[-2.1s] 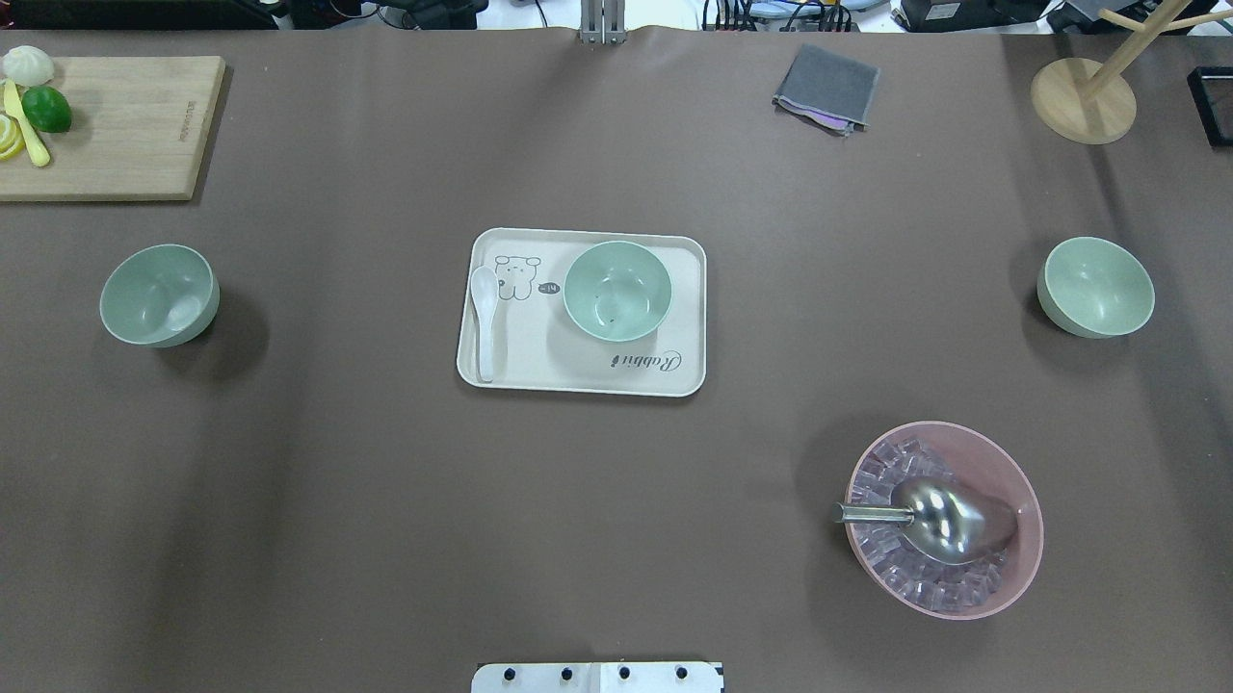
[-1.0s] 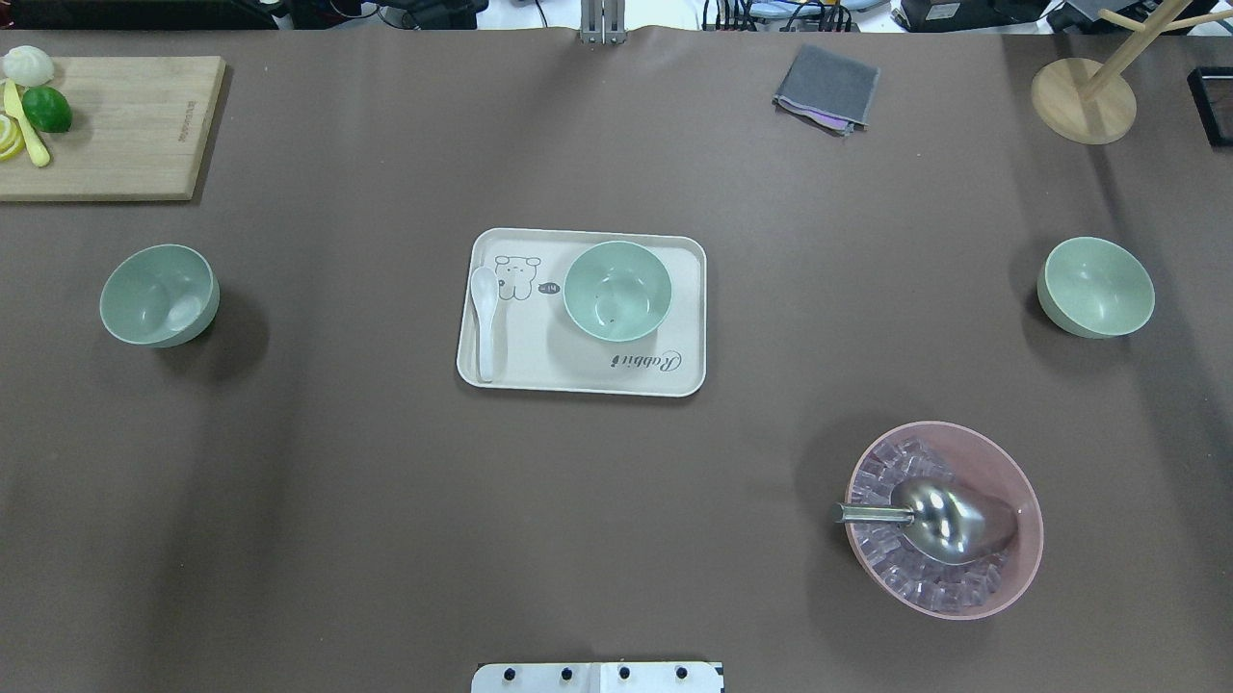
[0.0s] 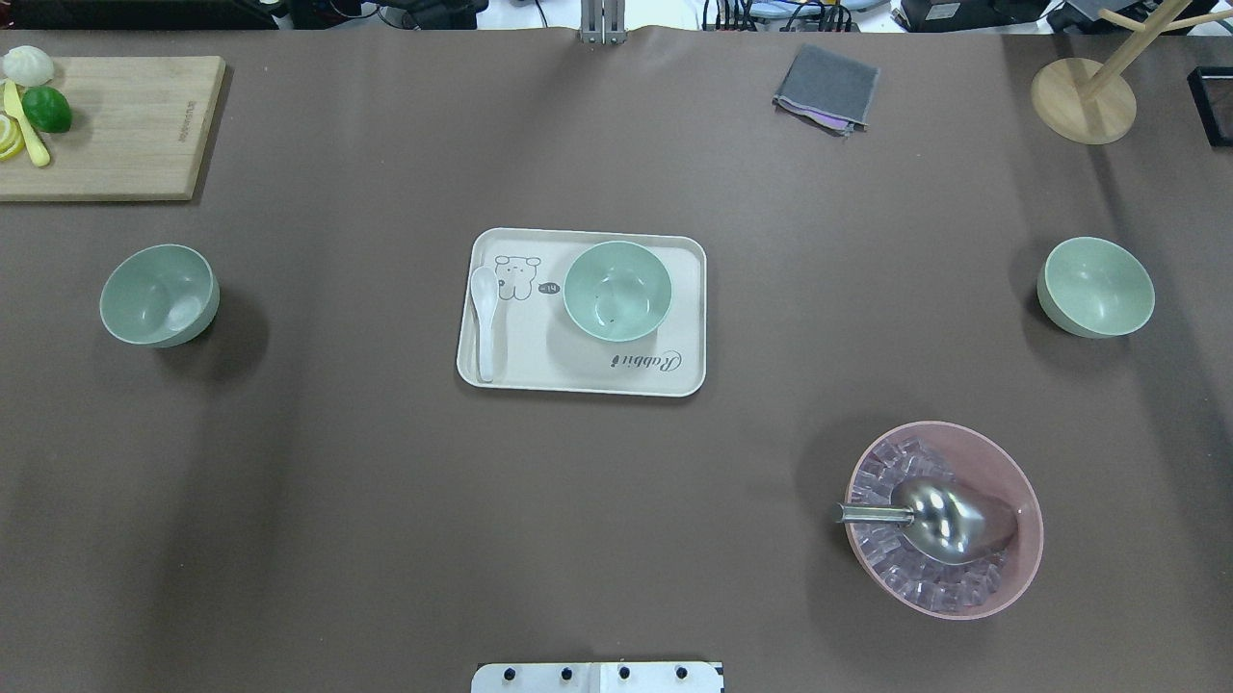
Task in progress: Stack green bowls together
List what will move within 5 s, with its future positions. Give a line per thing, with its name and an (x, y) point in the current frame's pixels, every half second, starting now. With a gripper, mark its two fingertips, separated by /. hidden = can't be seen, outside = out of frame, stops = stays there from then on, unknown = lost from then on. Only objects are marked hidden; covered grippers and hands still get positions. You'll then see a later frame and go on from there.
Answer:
green bowl: (1096, 287) (1096, 287) (1096, 287) (1096, 287) (1096, 287) (1054, 264) (979, 225) (905, 185) (708, 216) (642, 250) (628, 274)
robot's right gripper: outside outside outside (1145, 282)/(1206, 272) (1111, 279)/(1169, 273) (1105, 287)/(1137, 284) (1118, 269)/(1121, 269) (978, 203)/(982, 205) (742, 248)/(746, 249) (660, 279)/(664, 281) (644, 280)/(661, 289)

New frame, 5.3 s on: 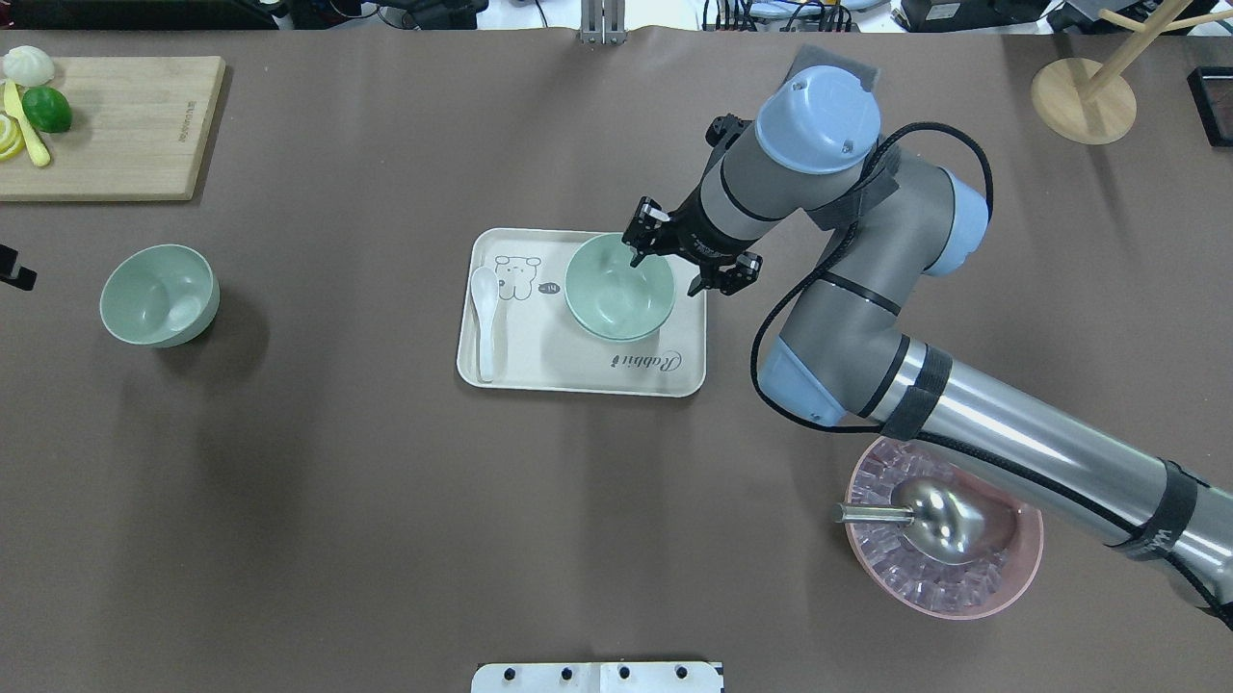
green bowl: (160, 295) (160, 295) (176, 295) (225, 271) (405, 274) (562, 286) (620, 286) stops
robot's left gripper: outside/(26, 281) (66, 293)/(133, 296) (120, 297)/(154, 297) (162, 284)/(165, 284) (352, 269)/(356, 269) (532, 303)/(536, 303) (562, 299)/(566, 298) (566, 285)/(570, 284) (547, 275)/(586, 269) (390, 235)/(459, 224) (84, 220)/(149, 239)
robot's right gripper: (642, 262)/(690, 287) (744, 224)/(809, 256) (783, 220)/(848, 249) (800, 203)/(865, 234) (944, 189)/(1008, 212) (1089, 213)/(1152, 220) (1118, 227)/(1181, 231) (1120, 227)/(1182, 231) (1120, 227)/(1183, 231) (1134, 225)/(1197, 226) (1179, 217)/outside

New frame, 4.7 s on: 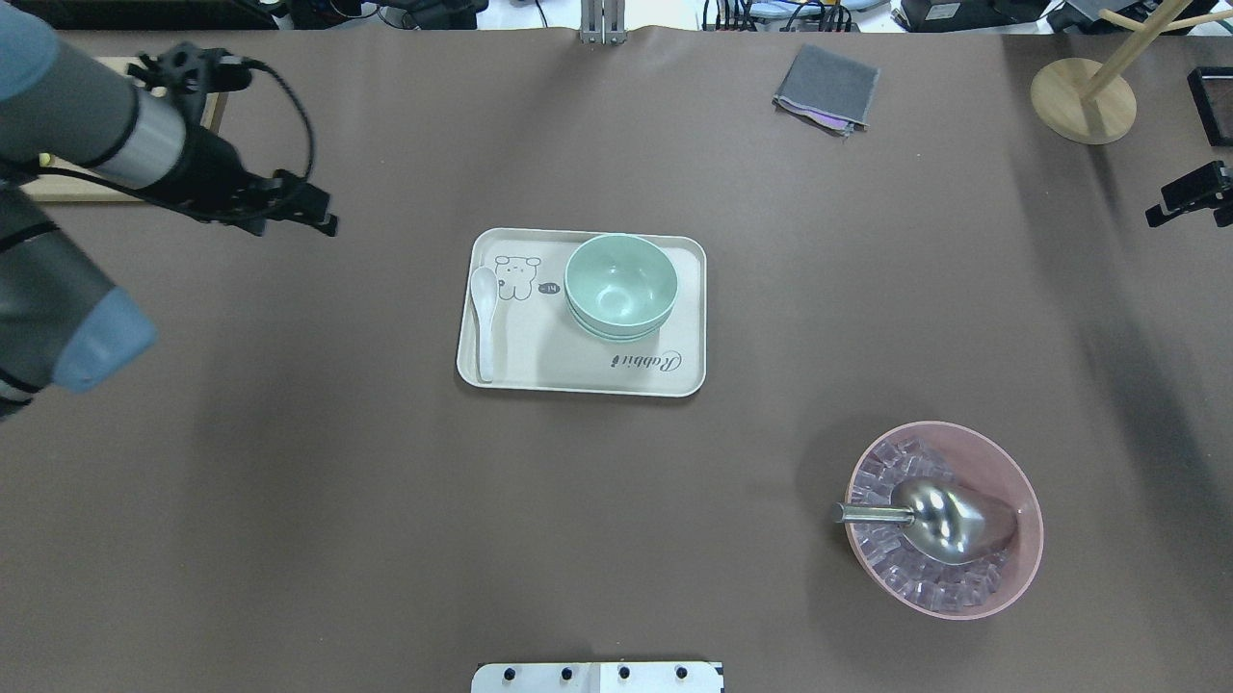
robot's left gripper: (269, 226)/(336, 227) outside/(24, 245) outside outside outside outside outside outside outside stops
robot's right gripper: (1152, 220)/(1215, 220) (1200, 216)/outside outside outside outside outside outside outside outside outside outside

